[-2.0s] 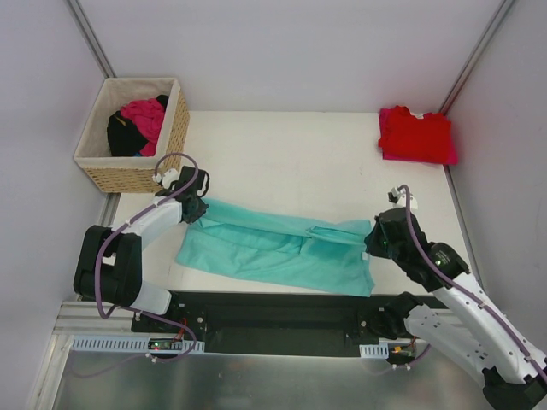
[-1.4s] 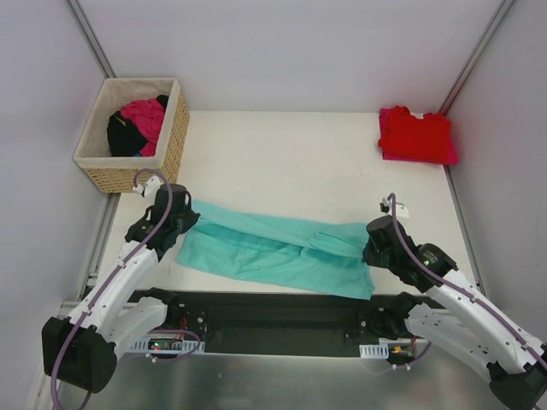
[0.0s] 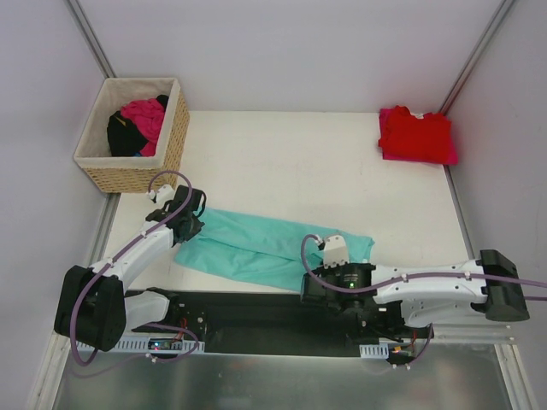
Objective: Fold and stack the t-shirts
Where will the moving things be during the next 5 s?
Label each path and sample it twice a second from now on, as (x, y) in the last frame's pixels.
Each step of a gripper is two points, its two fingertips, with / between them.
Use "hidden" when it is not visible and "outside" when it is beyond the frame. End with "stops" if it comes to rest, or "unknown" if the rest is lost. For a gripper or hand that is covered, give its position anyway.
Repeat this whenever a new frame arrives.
teal t-shirt: (276, 253) (277, 254) (277, 255) (277, 255) (277, 255) (277, 253) (278, 249) (276, 226) (277, 214) stops
robot's left gripper: (192, 230)/(192, 229) (192, 229)/(193, 229) (204, 203)/(205, 202) (201, 219)/(203, 218) (205, 219)/(206, 218) (228, 230)/(229, 229) (227, 230)/(227, 230) (229, 209)/(229, 209) (228, 196)/(229, 196) (216, 203)/(233, 187) (213, 205)/(234, 186)
robot's right gripper: (334, 283)/(339, 282) (320, 262)/(353, 255) (338, 229)/(368, 231) (328, 227)/(358, 228) (322, 231)/(351, 233) (316, 242)/(343, 245) (320, 237)/(347, 242) (309, 203)/(335, 204) (310, 181)/(336, 179) (293, 200)/(318, 198) (290, 212)/(315, 210)

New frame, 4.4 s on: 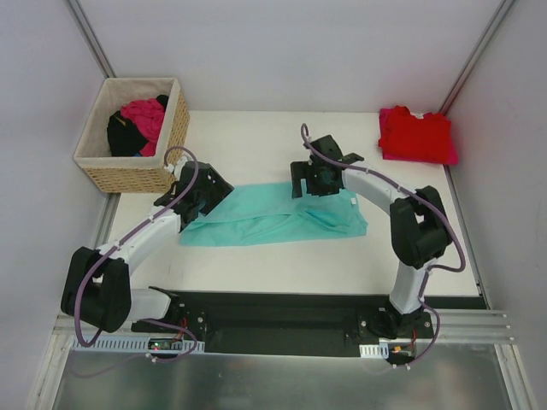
teal t-shirt: (277, 214) (277, 214) (275, 216) (275, 216) (276, 217) (276, 217) (277, 216) (273, 211) (258, 198) (260, 198) (264, 195)
robot's left gripper: (218, 200)/(232, 187) (213, 205)/(234, 186) (212, 209)/(232, 190) (209, 213)/(229, 194) (208, 214)/(229, 195) (207, 216)/(229, 198) (206, 216)/(228, 199) (205, 216)/(228, 199) (205, 217)/(228, 200) (208, 212)/(232, 198) (208, 234)/(231, 219)
robot's right gripper: (294, 196)/(319, 194) (291, 208)/(316, 206) (284, 224)/(309, 219) (285, 240)/(310, 233) (310, 199)/(339, 200) (310, 198)/(336, 203) (302, 188)/(327, 195) (298, 176)/(320, 185) (270, 144)/(290, 151) (278, 146)/(298, 153) (294, 152)/(315, 156)

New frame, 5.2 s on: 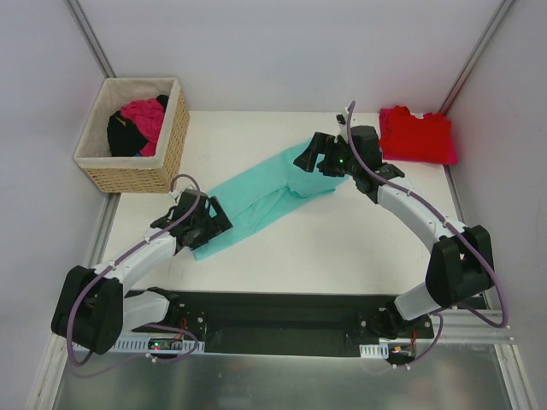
teal t-shirt: (266, 194) (281, 193) (298, 196) (301, 200) (301, 200) (301, 200) (302, 204) (303, 210) (304, 215) (304, 215) (297, 207)
robot's left gripper: (208, 239)/(232, 225) (237, 245)/(263, 235) (320, 265)/(347, 272) (343, 251)/(369, 264) (244, 227)/(271, 226) (217, 231)/(243, 223) (211, 229)/(237, 219) (211, 230)/(237, 220) (223, 235)/(247, 226) stops
robot's right gripper: (295, 161)/(317, 165) (300, 167)/(323, 171) (325, 166)/(351, 169) (350, 171)/(379, 177) (328, 197)/(353, 203) (267, 190)/(289, 192) (256, 212)/(277, 215) (261, 229)/(282, 230) (256, 212)/(279, 208) (272, 179)/(295, 180) (270, 183)/(292, 186)

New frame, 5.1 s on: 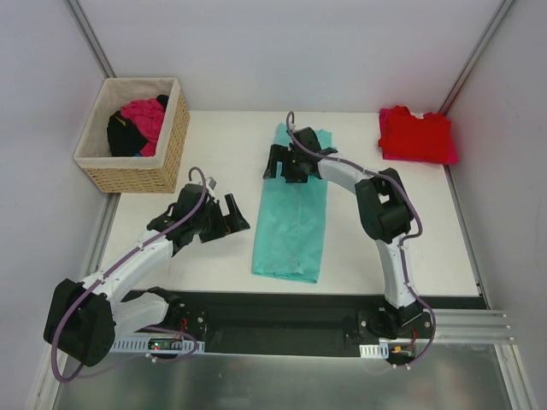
robot's left gripper: (225, 233)/(249, 225) (225, 234)/(249, 226) (228, 253)/(249, 245) (245, 268)/(261, 260) (256, 270)/(270, 262) (248, 268)/(263, 262) (245, 266)/(257, 261) (248, 261)/(251, 260) (247, 261)/(250, 260) (247, 260)/(249, 259) (252, 275)/(254, 275)
robot's right gripper: (265, 178)/(287, 181) (266, 180)/(288, 182) (305, 213)/(330, 213) (320, 264)/(346, 267) (316, 265)/(341, 270) (311, 261)/(335, 267) (305, 262)/(329, 266) (304, 266)/(324, 269) (298, 268)/(311, 270) (302, 270)/(302, 270) (304, 280)/(304, 280)

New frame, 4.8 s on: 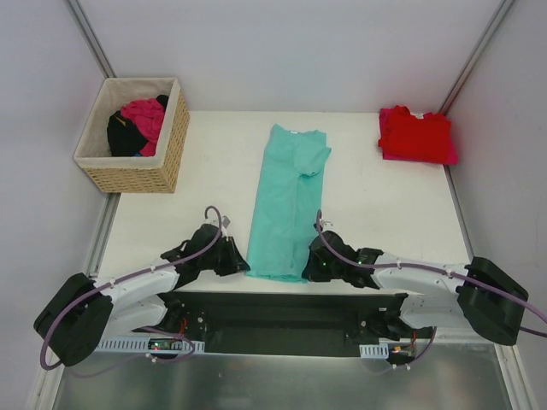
robot's left gripper: (247, 268)/(249, 267) (257, 276)/(259, 276) (268, 244)/(270, 244) (267, 234)/(270, 234) (269, 239)/(272, 239) (268, 245)/(275, 244) (242, 271)/(266, 265) (260, 272)/(279, 263) (263, 278)/(266, 276) (272, 276)/(272, 276) (267, 277)/(267, 277)
robot's right gripper: (303, 275)/(303, 275) (308, 281)/(308, 281) (308, 259)/(308, 259) (313, 250)/(313, 250) (304, 273)/(322, 269) (322, 269)/(345, 264) (320, 270)/(344, 265) (320, 269)/(343, 265) (320, 270)/(343, 265) (320, 270)/(343, 266) (323, 279)/(344, 277)

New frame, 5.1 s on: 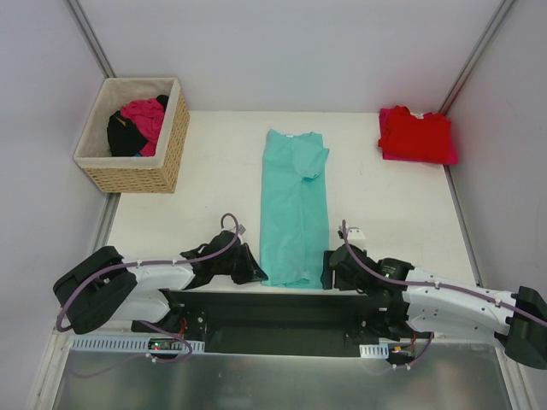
teal t-shirt: (294, 210) (294, 210) (294, 210) (294, 208) (296, 193) (295, 182) (296, 178) (296, 175) (296, 170) (295, 165) (296, 164)
robot's left gripper: (267, 277)/(267, 277) (266, 277)/(267, 277) (266, 277)/(267, 277) (267, 270)/(267, 270) (277, 238)/(278, 238) (276, 210)/(277, 210) (278, 205)/(278, 205) (274, 198)/(275, 197) (274, 188)/(274, 187) (271, 173)/(272, 172) (265, 180)/(274, 173)
robot's right gripper: (322, 279)/(343, 278) (320, 281)/(334, 281) (325, 281)/(325, 281) (324, 276)/(324, 276) (328, 246)/(328, 246) (327, 215)/(327, 215) (320, 201)/(320, 201) (323, 185)/(323, 185) (322, 173)/(322, 173) (323, 165)/(323, 165) (311, 163)/(331, 171)

